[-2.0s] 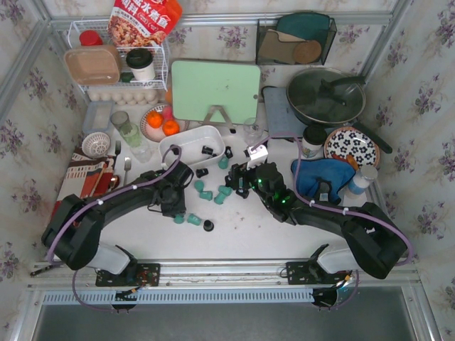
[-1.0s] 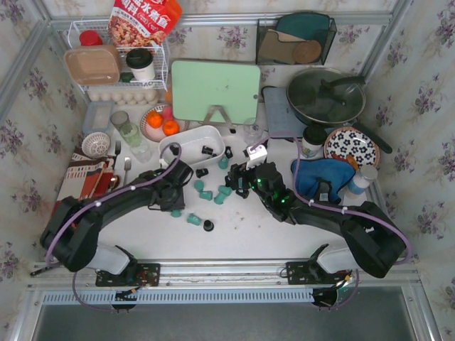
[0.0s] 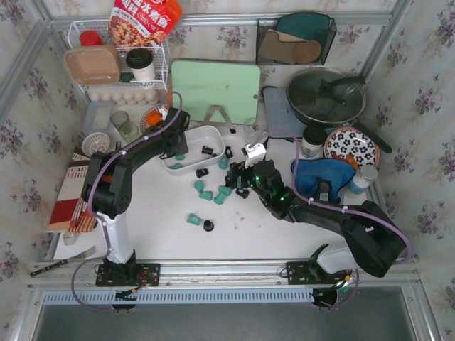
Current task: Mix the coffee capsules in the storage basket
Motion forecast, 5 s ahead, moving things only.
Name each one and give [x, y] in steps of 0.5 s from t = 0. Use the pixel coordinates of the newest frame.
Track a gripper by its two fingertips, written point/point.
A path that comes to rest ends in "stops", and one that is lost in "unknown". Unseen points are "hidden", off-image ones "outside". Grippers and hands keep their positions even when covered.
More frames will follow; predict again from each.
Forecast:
robot's left gripper: [177, 153]/[183, 152] [167, 157]/[189, 154] [147, 156]/[172, 152] [141, 187]/[165, 181] [141, 185]/[164, 177] [140, 186]/[164, 177] stops
robot's right gripper: [228, 171]/[247, 164] [222, 174]/[240, 167] [220, 180]/[236, 171] [201, 193]/[211, 180] [200, 200]/[206, 190] [205, 199]/[209, 193] [185, 163]/[191, 158] [190, 147]/[198, 143] [191, 153]/[204, 148] [187, 179]/[203, 169] [191, 186]/[204, 179]

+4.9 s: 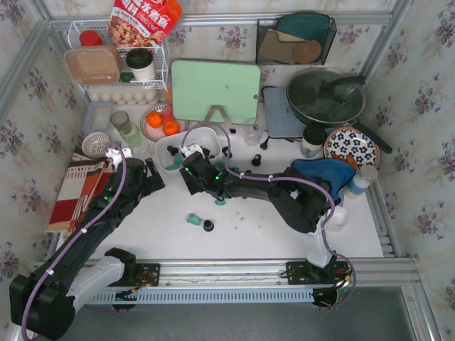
robot's left gripper: [137, 187]/[161, 178] [138, 187]/[161, 178] [137, 187]/[161, 178] [138, 187]/[161, 178] [143, 188]/[166, 180] [165, 194]/[185, 192] [172, 216]/[192, 221] [180, 215]/[199, 223] [185, 218]/[201, 225] [187, 216]/[198, 219] [186, 184]/[196, 186]
robot's right gripper: [191, 185]/[204, 178] [195, 186]/[202, 182] [187, 167]/[195, 163] [194, 150]/[203, 146] [199, 153]/[214, 147] [213, 162]/[229, 155] [227, 179]/[243, 171] [227, 177]/[243, 169] stops

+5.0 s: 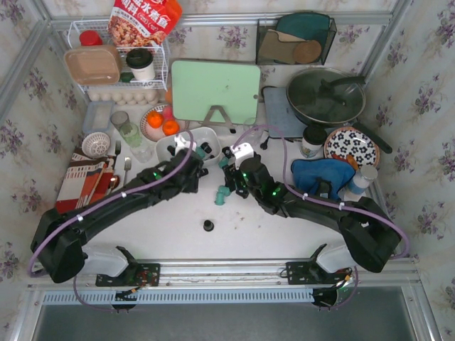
teal coffee capsule: [225, 190] [225, 190] hidden hidden hidden hidden hidden hidden [200, 158] stops
robot's left gripper: [185, 181]/[195, 183] [178, 151]/[189, 150] [170, 160]/[187, 157] [168, 171]/[185, 168] [165, 186]/[182, 185] [161, 194]/[178, 195] [161, 194]/[178, 194] [169, 195]/[185, 197] [187, 201]/[202, 207] [199, 216]/[212, 226] [204, 218]/[214, 225]
robot's right gripper: [228, 175]/[245, 167] [224, 182]/[239, 175] [216, 188]/[229, 184] [212, 192]/[222, 190] [214, 191]/[221, 188] [206, 170]/[214, 167] [195, 145]/[203, 142] [196, 151]/[211, 148] [203, 151]/[221, 146] [223, 170]/[241, 164] [228, 177]/[246, 171]

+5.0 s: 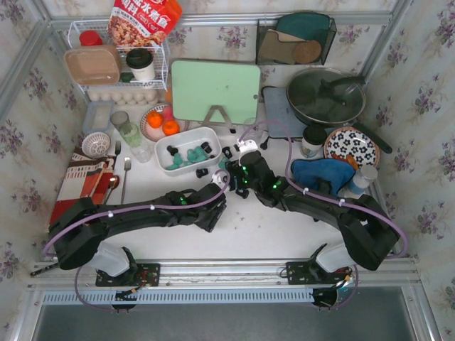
black coffee capsule: hidden [203, 225] hidden hidden [179, 160] [180, 163] stops
robot's left gripper: [204, 217]/[214, 225] [204, 222]/[210, 225] [201, 204]/[206, 205] [181, 156]/[186, 155] [173, 155]/[185, 153] [159, 151]/[173, 147] [157, 180]/[170, 177] [154, 191]/[168, 188] [157, 192]/[170, 189] [159, 193]/[172, 190] [160, 195]/[173, 192]
robot's right gripper: [228, 177]/[246, 171] [230, 182]/[247, 175] [226, 184]/[243, 177] [222, 188]/[238, 180] [209, 196]/[223, 186] [208, 201]/[218, 192] [207, 200]/[214, 194] [210, 198]/[215, 194] [197, 165]/[203, 162] [196, 140]/[202, 138] [196, 142]/[210, 136]

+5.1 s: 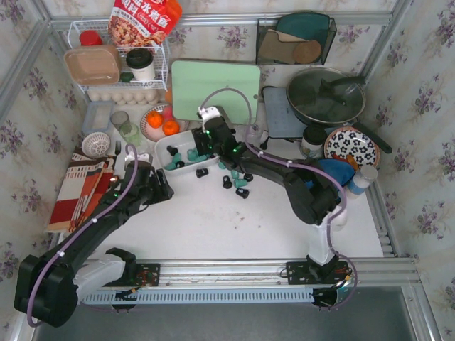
robot's left gripper: [160, 195]/[173, 192] [162, 194]/[175, 191] [163, 194]/[176, 191] [164, 194]/[177, 191] [169, 193]/[183, 191] [185, 179]/[198, 179] [167, 182]/[182, 181] [184, 175]/[198, 175] [196, 168]/[209, 169] [195, 170]/[210, 170] [195, 175]/[209, 174]
robot's right gripper: [198, 143]/[212, 137] [223, 176]/[237, 169] [233, 193]/[245, 187] [236, 194]/[244, 190] [236, 187]/[242, 184] [218, 156]/[224, 153] [200, 146]/[207, 142] [205, 148]/[219, 141] [240, 165]/[259, 160] [250, 168]/[270, 164] [249, 167]/[269, 163]

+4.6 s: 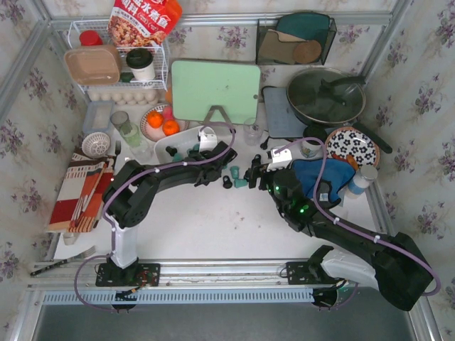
robot's left gripper: [196, 171]/[211, 170] [195, 174]/[209, 173] [199, 171]/[209, 169] [194, 172]/[205, 171] [185, 152]/[196, 152] [176, 155]/[190, 154] [172, 163]/[188, 160] [177, 165]/[199, 165] [177, 168]/[198, 169] [174, 172]/[196, 173] [171, 176]/[192, 177]
robot's right gripper: [250, 168]/[270, 164] [248, 167]/[269, 163] [248, 168]/[268, 163] [248, 168]/[268, 163] [246, 169]/[266, 164] [237, 173]/[256, 169] [233, 181]/[249, 177] stops

